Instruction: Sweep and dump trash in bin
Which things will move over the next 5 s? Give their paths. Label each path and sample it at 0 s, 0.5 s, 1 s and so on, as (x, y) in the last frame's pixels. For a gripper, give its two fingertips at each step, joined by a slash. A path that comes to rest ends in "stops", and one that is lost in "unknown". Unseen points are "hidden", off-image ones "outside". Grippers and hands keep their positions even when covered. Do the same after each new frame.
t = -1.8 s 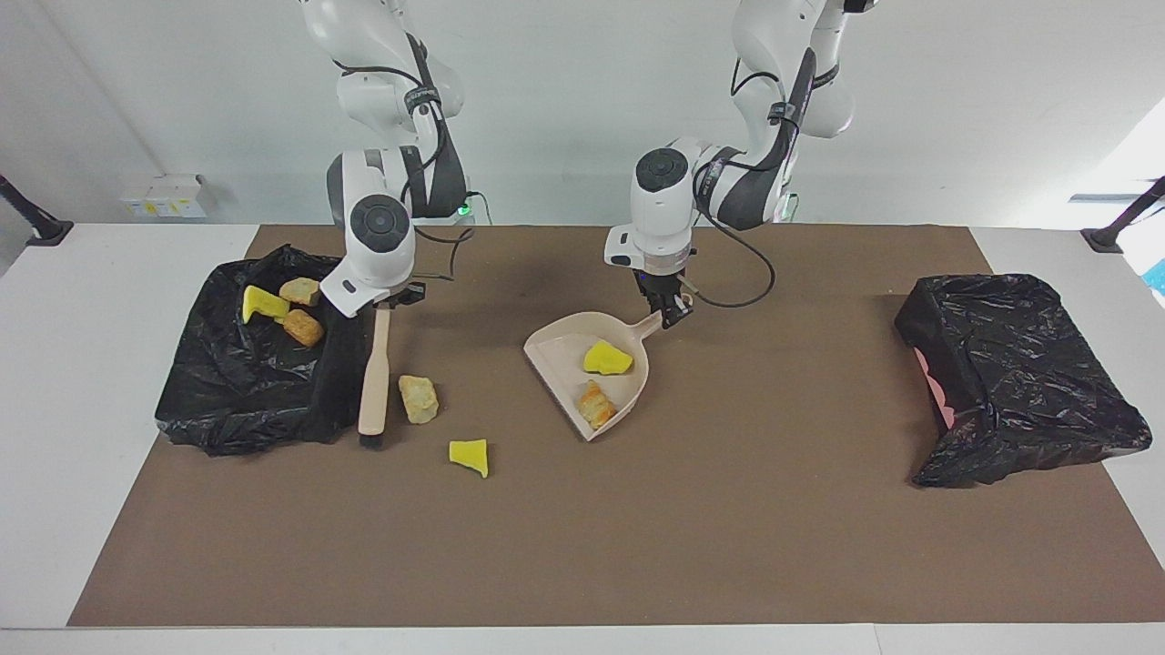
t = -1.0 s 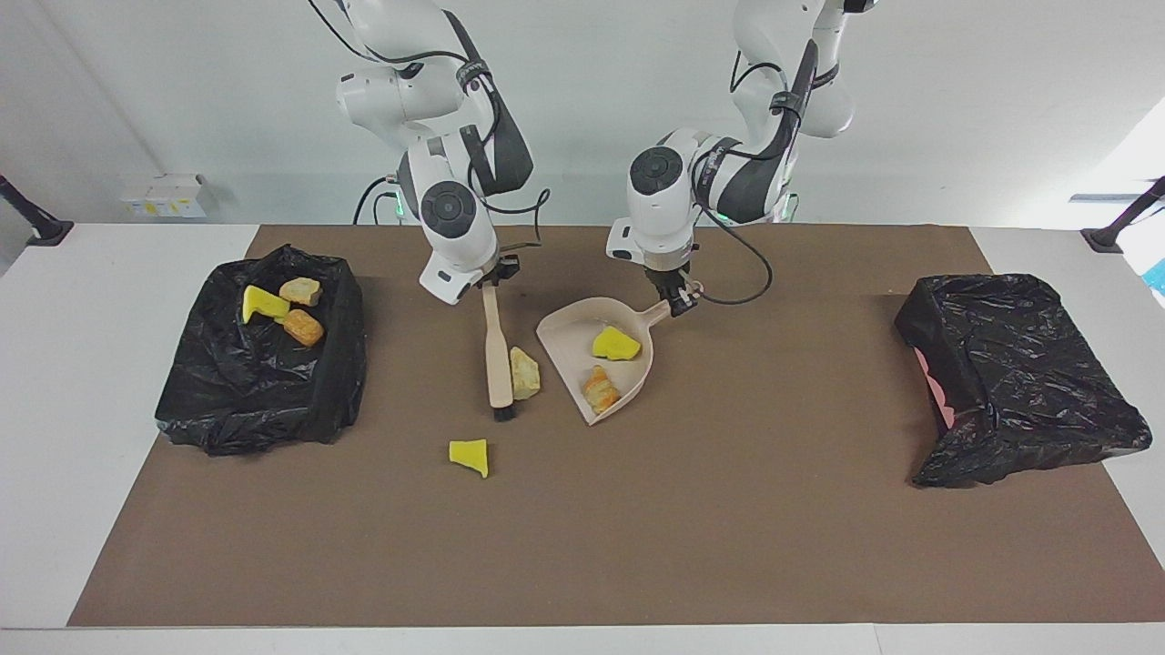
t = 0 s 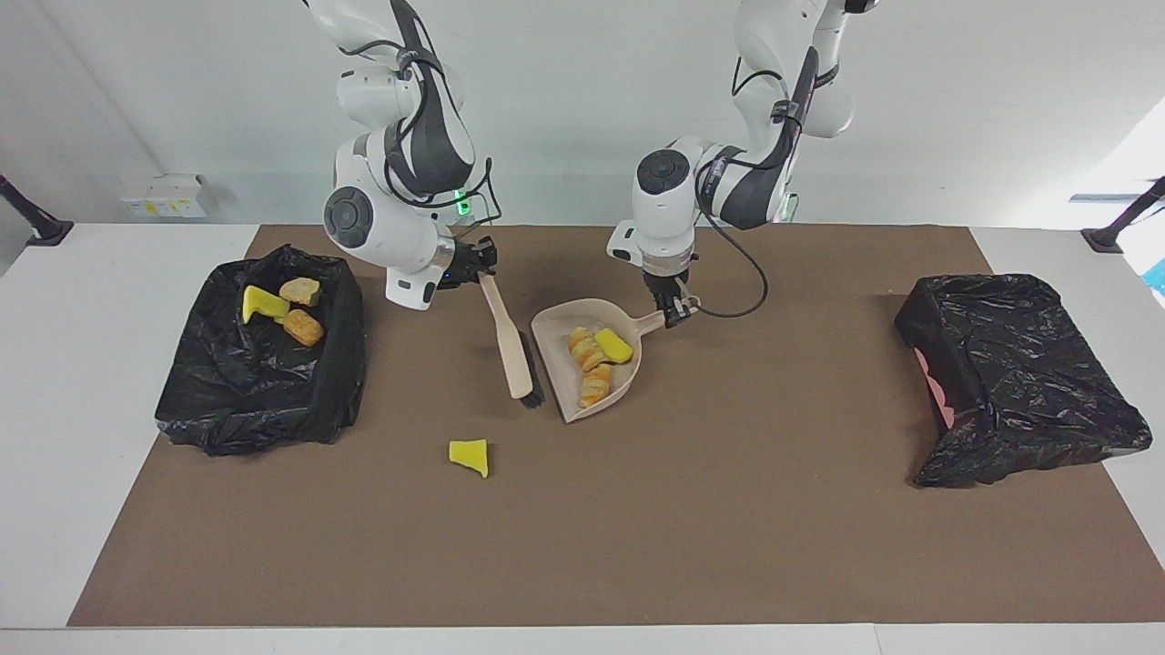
beige hand brush: (510, 340) (460, 378) (432, 429) (456, 439) (510, 403) (562, 362) (539, 360) (552, 334) (575, 300) (609, 268) (612, 262)
beige dustpan: (592, 355) (599, 362) (604, 357) (606, 355) (607, 356) (608, 358) (626, 380) (681, 376) (755, 368) (862, 351) (960, 324)
yellow sponge chunk: (613, 344) (623, 347) (627, 342) (628, 340) (629, 341) (631, 342) (650, 362) (707, 363) (781, 359) (887, 346) (985, 318)
yellow sponge wedge: (470, 457) (470, 457) (470, 457) (488, 449) (538, 417) (587, 371) (597, 378) (647, 371) (717, 358) (821, 338) (918, 312)
golden bread chunk: (595, 386) (610, 391) (617, 386) (619, 384) (619, 386) (619, 389) (637, 411) (686, 413) (754, 409) (858, 391) (960, 362)
pale striped bread piece: (584, 348) (594, 355) (600, 351) (603, 349) (604, 349) (606, 348) (621, 365) (677, 361) (749, 352) (854, 335) (951, 308)
robot's left gripper: (663, 314)/(670, 326) (668, 310)/(676, 322) (672, 305)/(681, 316) (673, 303)/(682, 314) (674, 304)/(683, 315) (674, 308)/(683, 319) (694, 327)/(704, 339) (745, 345)/(754, 358) (851, 330)/(861, 346) (952, 323)/(963, 339) (1069, 286)/(1082, 300)
robot's right gripper: (479, 280)/(491, 272) (428, 315)/(443, 310) (386, 370)/(401, 366) (419, 371)/(433, 366) (481, 346)/(494, 340) (521, 300)/(533, 294) (507, 297)/(519, 291) (512, 278)/(525, 274) (565, 230)/(579, 229) (595, 201)/(609, 199) (598, 206)/(610, 206)

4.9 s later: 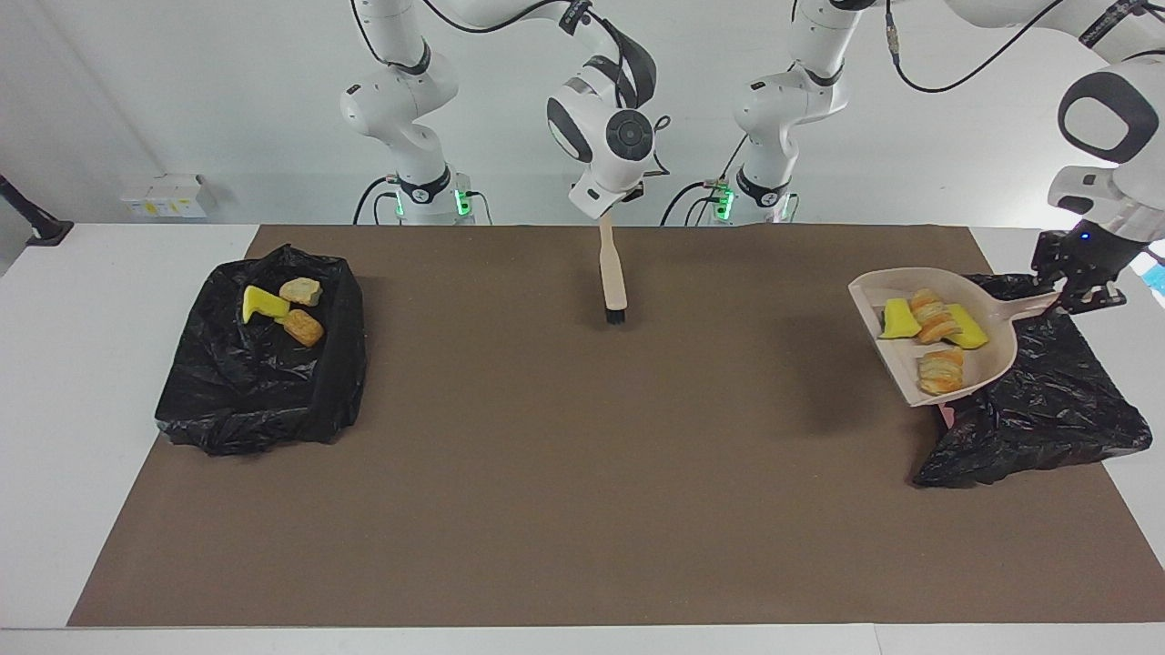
beige dustpan: (941, 333) (1008, 303) (1067, 307) (1082, 329) (1087, 320) (1101, 304) (1063, 309) (998, 329) (924, 342) (831, 349) (742, 349)
yellow sponge chunk: (965, 327) (1036, 295) (1089, 294) (1052, 325) (1015, 342) (1025, 351) hidden hidden hidden (1028, 355) (1028, 355)
yellow sponge wedge: (899, 320) (964, 292) (1010, 302) (996, 336) (998, 335) (999, 336) hidden hidden hidden (999, 337) (999, 337)
golden bread chunk: (939, 371) (1009, 340) (1061, 346) (1044, 374) (994, 380) stops
pale striped bread piece: (932, 317) (998, 286) (1036, 293) (961, 337) (961, 337) (961, 337) (961, 337) hidden hidden (961, 337) (961, 337)
robot's left gripper: (1035, 300)/(1047, 315) (1124, 257)/(1137, 272) outside outside outside outside outside (1103, 267)/(1119, 281) (1002, 268)/(1020, 279) (878, 266)/(897, 275) (757, 258)/(777, 263)
robot's right gripper: (597, 204)/(609, 203) (601, 210)/(613, 210) (594, 211)/(621, 211) (570, 242)/(614, 247) (473, 292)/(521, 300) (397, 290)/(450, 299) (311, 238)/(374, 249) (285, 220)/(347, 233) stops

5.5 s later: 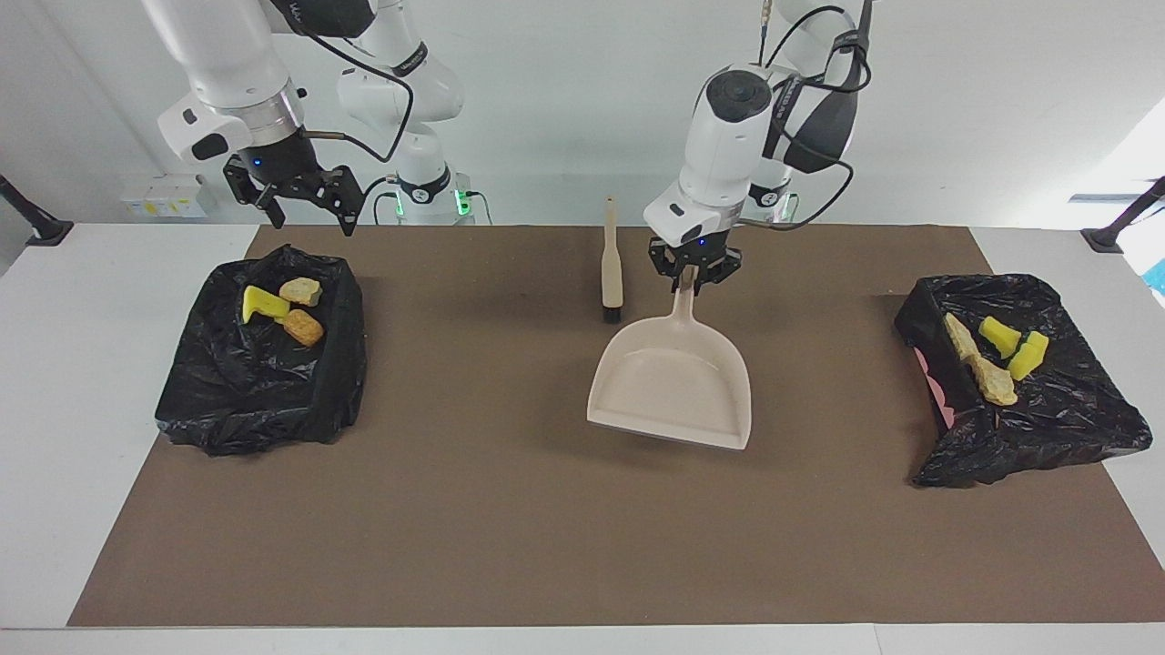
beige dustpan: (670, 373) (625, 415) (617, 421) stops
robot's left gripper: (676, 290)/(694, 292) (612, 341)/(629, 341) (604, 349)/(620, 349) (607, 343)/(636, 342) (627, 344)/(677, 342) (722, 359)/(775, 356) (809, 343)/(865, 344) (877, 322)/(935, 324) (911, 316)/(967, 314) (902, 272)/(960, 270) (898, 259)/(957, 260)

